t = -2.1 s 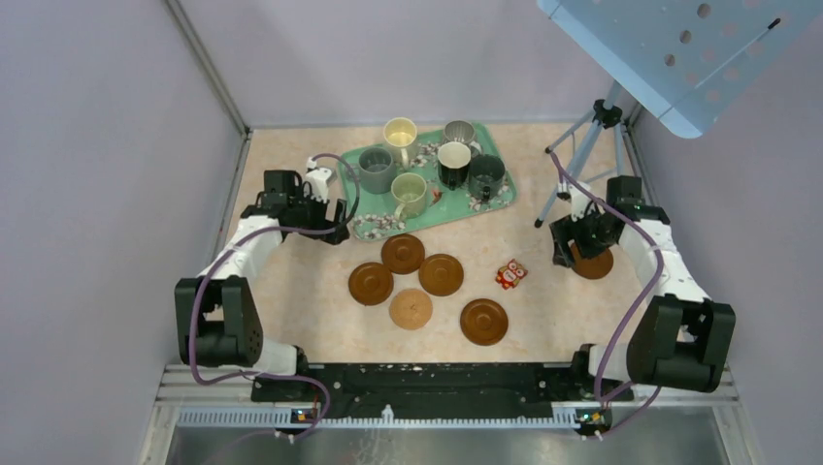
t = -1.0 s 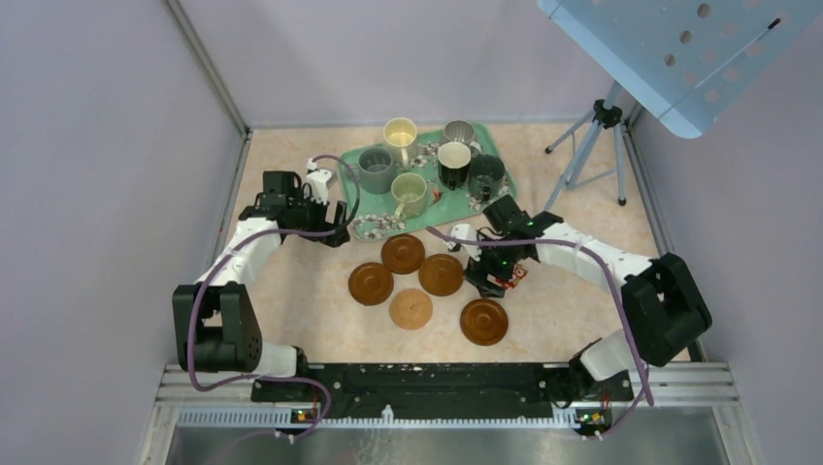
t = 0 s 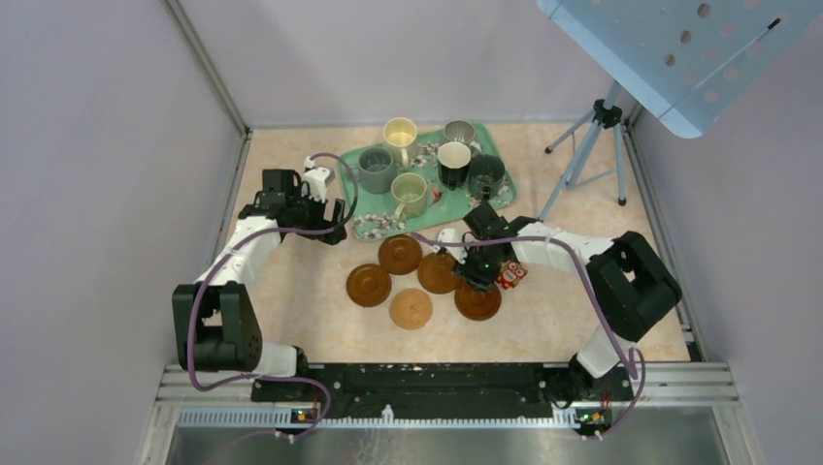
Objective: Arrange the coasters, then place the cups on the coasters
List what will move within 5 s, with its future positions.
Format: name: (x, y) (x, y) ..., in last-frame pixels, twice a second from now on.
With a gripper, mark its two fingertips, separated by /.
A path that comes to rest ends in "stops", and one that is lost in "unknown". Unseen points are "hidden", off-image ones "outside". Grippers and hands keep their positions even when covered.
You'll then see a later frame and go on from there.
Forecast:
dark brown wooden coaster: (477, 298) (483, 264) (515, 263) (552, 261) (548, 260) (540, 261) stops
dark brown wooden coaster: (438, 272) (433, 267) (433, 267) (433, 267) (433, 267) (433, 267) (433, 267) (433, 267) (433, 267) (456, 268) (480, 270)
dark brown wooden coaster: (590, 259) (589, 259) (592, 259) (602, 257) (610, 256) (610, 256) (610, 256) hidden (610, 256) stops
small red owl figure: (512, 274) (519, 272) (546, 282) (571, 294) stops
robot's left gripper: (316, 225)/(345, 235) (316, 226)/(345, 235) (316, 226)/(345, 235) (316, 226)/(345, 235) (316, 226)/(345, 235) (319, 226)/(347, 236) (329, 228)/(353, 243) (331, 233)/(355, 248) (336, 231)/(357, 250) (370, 240)/(382, 263) (390, 259)/(395, 277)
robot's right gripper: (476, 288)/(479, 275) (489, 255)/(495, 246) (520, 258)/(527, 250) (561, 256)/(566, 250) (544, 254)/(549, 247) (528, 256)/(539, 242) (482, 262)/(493, 243) (446, 273)/(459, 251) (438, 263)/(448, 249) (475, 263)/(482, 254) (486, 262)/(494, 254)

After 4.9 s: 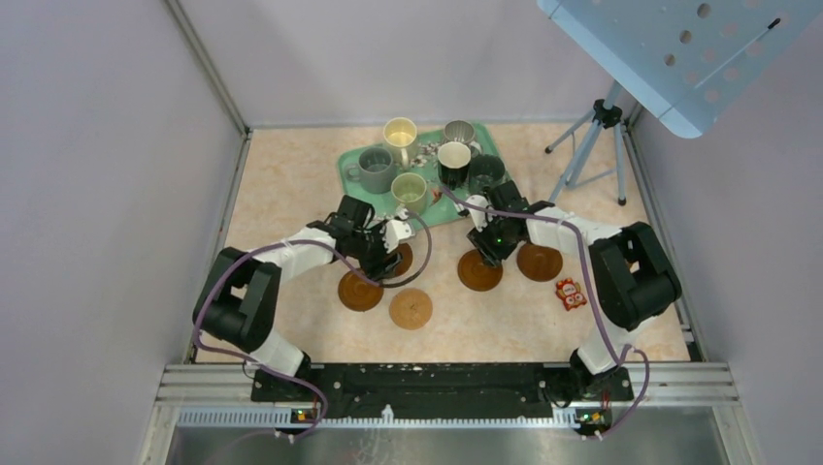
dark brown wooden coaster: (391, 258) (405, 259) (418, 264) (413, 270) stops
dark brown wooden coaster: (360, 289) (360, 289) (360, 289) (360, 289) (360, 289) (359, 287) (351, 275) stops
light tan wooden coaster: (410, 308) (410, 308) (410, 309) (408, 313) (408, 313) (408, 313) (408, 313) (408, 313) (408, 313) (398, 317) (341, 312)
robot's left gripper: (386, 256)/(393, 276) (413, 263)/(415, 274) (423, 274)/(423, 286) (412, 269)/(415, 287) (352, 248)/(365, 269) (345, 267)/(356, 281) (335, 254)/(345, 265) (356, 230)/(370, 254) (399, 288)/(403, 314) (386, 302)/(389, 319) (325, 301)/(330, 316)
robot's right gripper: (487, 262)/(494, 254) (486, 262)/(493, 253) (485, 261)/(492, 252) (475, 256)/(489, 242) (471, 239)/(487, 222) (502, 241)/(520, 229) stops

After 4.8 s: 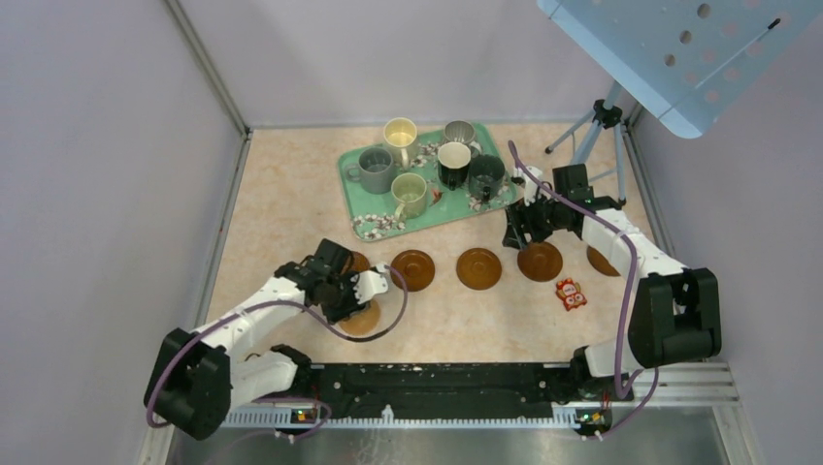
light tan wooden coaster: (359, 316) (304, 303) (293, 296) (291, 294) (291, 294) (291, 286) (286, 272) stops
robot's left gripper: (343, 303)/(347, 318) (288, 296)/(294, 307) (270, 268)/(278, 277) (267, 261)/(283, 280) (276, 282)/(292, 300) (275, 277)/(292, 288) (268, 262)/(286, 273) (263, 239)/(285, 255) (312, 228)/(334, 253) (329, 231)/(351, 253) (334, 225)/(357, 246)
robot's right gripper: (504, 242)/(522, 231) (504, 242)/(522, 231) (506, 243)/(524, 232) (507, 243)/(524, 232) (507, 243)/(524, 232) (507, 243)/(524, 232) (507, 243)/(525, 232) (507, 248)/(524, 237) (556, 253)/(575, 244) (581, 257)/(604, 249) (570, 260)/(590, 254)

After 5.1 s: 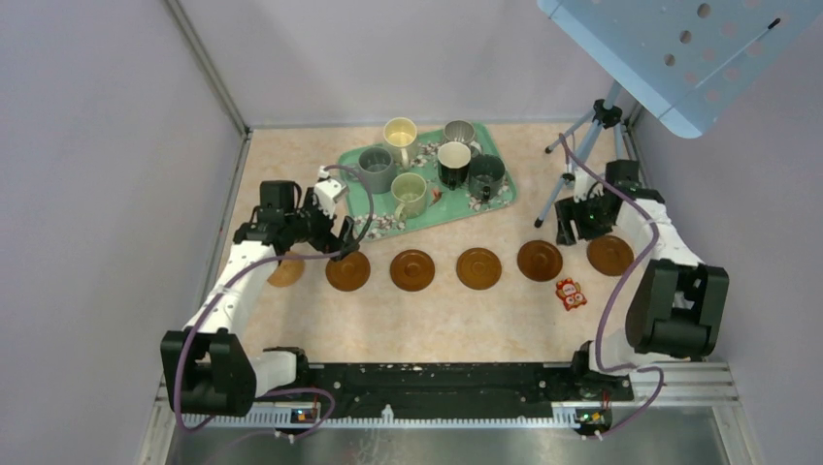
dark green mug: (486, 176) (486, 176) (486, 176) (484, 173) (484, 171) (485, 163) (501, 182) (564, 217) (616, 238) stops
robot's right gripper: (557, 241)/(578, 234) (489, 203)/(512, 195) (485, 193)/(502, 189) (485, 189)/(499, 185) (490, 190)/(494, 188) (494, 186)/(497, 185) (511, 192)/(514, 190) (585, 240)/(589, 238) (630, 260)/(633, 259) stops

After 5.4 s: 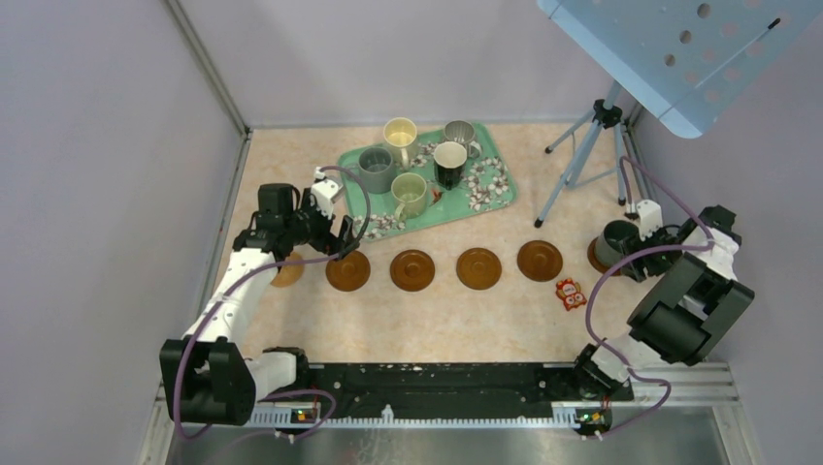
black mug with cream interior: (449, 164) (449, 164) (449, 164) (449, 164) (449, 164) (449, 164) (448, 164) (446, 164) (445, 162) (448, 162) (484, 189)
robot's right gripper: (623, 272)/(641, 261) (623, 245)/(644, 231) (551, 229)/(571, 214) (471, 196)/(493, 184) (440, 176)/(463, 169) (445, 179)/(463, 172) (452, 182)/(468, 175) (451, 183)/(462, 177) (456, 180)/(459, 178) (462, 182)/(465, 179) (501, 209)/(504, 206)

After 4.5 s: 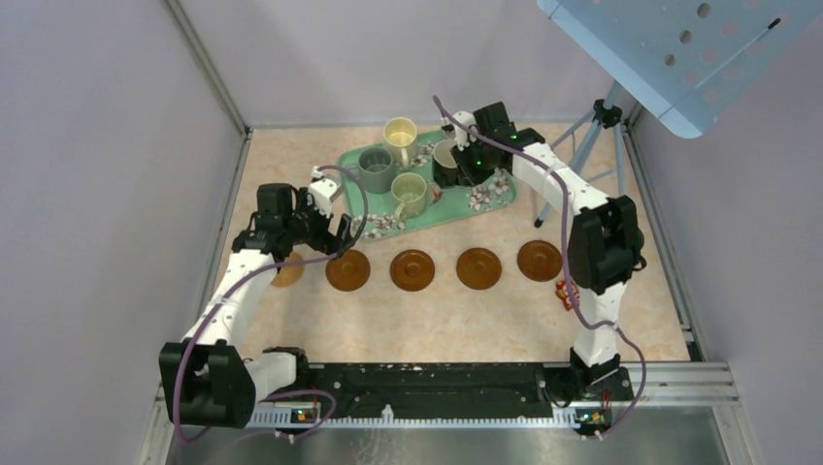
black mug with cream interior: (449, 162) (487, 191) (534, 224) (539, 233) (544, 242) (547, 248) (547, 247) (548, 247) (549, 249) (549, 249) hidden
robot's left gripper: (328, 223)/(355, 241) (328, 224)/(355, 242) (330, 227)/(356, 244) (330, 227)/(356, 244) (330, 227)/(356, 244) (330, 227)/(356, 244) (330, 227)/(356, 245) (330, 227)/(356, 245) (330, 228)/(356, 245) (319, 229)/(348, 241) (309, 231)/(341, 238)
robot's right gripper: (463, 182)/(466, 179) (503, 211)/(506, 208) (551, 243)/(554, 240) (563, 265)/(566, 262) (562, 265)/(565, 262) (564, 266)/(567, 263) (562, 268)/(570, 258) (559, 268)/(577, 249) (526, 228)/(545, 207) (442, 209)/(467, 192) (393, 209)/(420, 196)

